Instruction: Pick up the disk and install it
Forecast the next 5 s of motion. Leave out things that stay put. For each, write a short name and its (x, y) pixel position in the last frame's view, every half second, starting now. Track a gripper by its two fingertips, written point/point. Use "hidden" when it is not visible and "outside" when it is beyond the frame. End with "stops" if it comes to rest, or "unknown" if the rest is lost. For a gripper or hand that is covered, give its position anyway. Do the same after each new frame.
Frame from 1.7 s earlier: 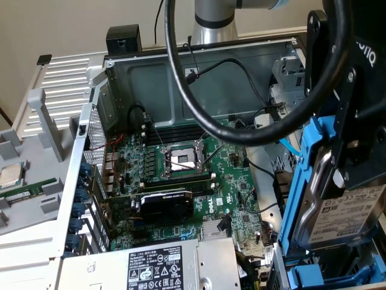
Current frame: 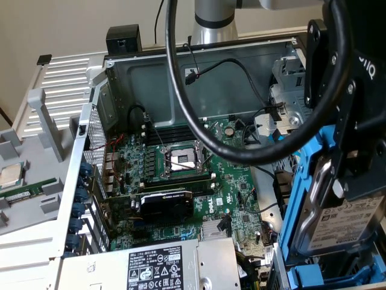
hard disk in blue caddy: (334, 198) (334, 201) (333, 203) (333, 205) (332, 206) (331, 208) (331, 210) (330, 212) (329, 215) (328, 218) (328, 219)
black Robotiq gripper: (330, 206)/(324, 188) (330, 209)/(323, 191) (329, 210)/(322, 193) (328, 211)/(321, 194) (327, 212)/(321, 195) (327, 213)/(320, 196) (326, 214)/(319, 197) (325, 217)/(318, 199) (324, 219)/(317, 202) (323, 222)/(316, 204) (323, 222)/(316, 205)

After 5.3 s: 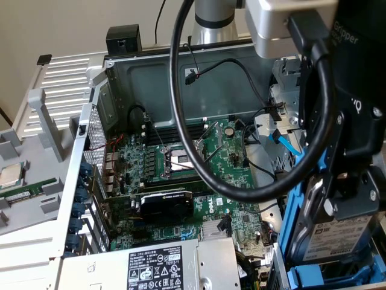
hard disk in blue caddy: (328, 220) (320, 250) (315, 268) stops
black Robotiq gripper: (323, 223)/(316, 205) (325, 227)/(312, 193) (326, 229)/(310, 186) (326, 230)/(310, 187) (326, 230)/(310, 187) (326, 229)/(310, 185) (327, 225)/(311, 181) (330, 211)/(313, 166) (333, 197)/(316, 151) (336, 183)/(318, 137) (340, 172)/(320, 125)

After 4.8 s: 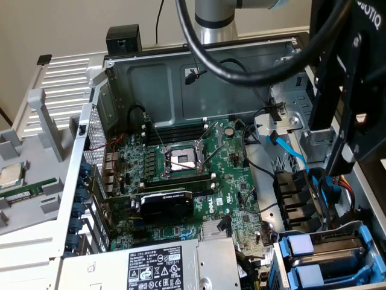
black Robotiq gripper: (338, 175)/(320, 128) (342, 169)/(322, 121) (347, 166)/(325, 116) (355, 164)/(332, 113) (364, 163)/(338, 109) (372, 161)/(345, 106) (380, 160)/(351, 103) (382, 161)/(358, 103) (384, 161)/(365, 103) (385, 162)/(373, 103) (385, 170)/(372, 110)

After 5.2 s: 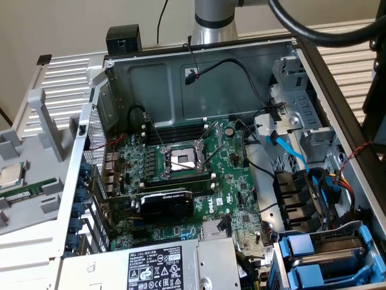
black Robotiq gripper: (385, 173)/(372, 114) (385, 179)/(370, 121) (383, 185)/(369, 128) (378, 189)/(367, 135) (373, 193)/(366, 140) (369, 196)/(363, 144) (362, 200)/(358, 148) (356, 204)/(353, 153) (351, 209)/(349, 159) (345, 213)/(344, 164) (339, 217)/(340, 168)

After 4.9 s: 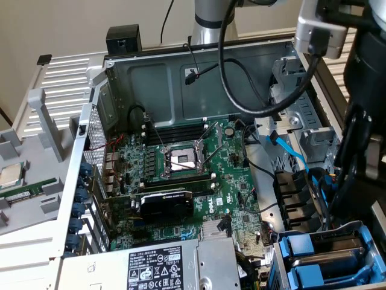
black Robotiq gripper: (340, 217)/(341, 168) (335, 216)/(338, 169) (332, 212)/(336, 165) (330, 210)/(335, 164) (330, 211)/(335, 164) (333, 213)/(337, 166) (336, 216)/(340, 169) (340, 220)/(343, 172) (345, 224)/(348, 175) (346, 221)/(349, 173) (346, 219)/(349, 171)

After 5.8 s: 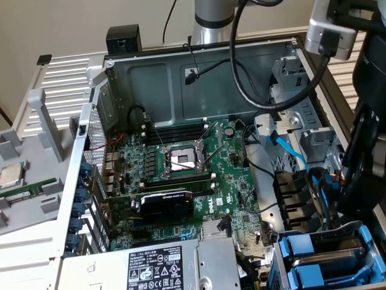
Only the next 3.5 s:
black Robotiq gripper: (347, 214)/(350, 167) (345, 214)/(348, 170) (342, 213)/(345, 174) (339, 213)/(342, 178) (336, 212)/(339, 182) (334, 213)/(338, 184) stops

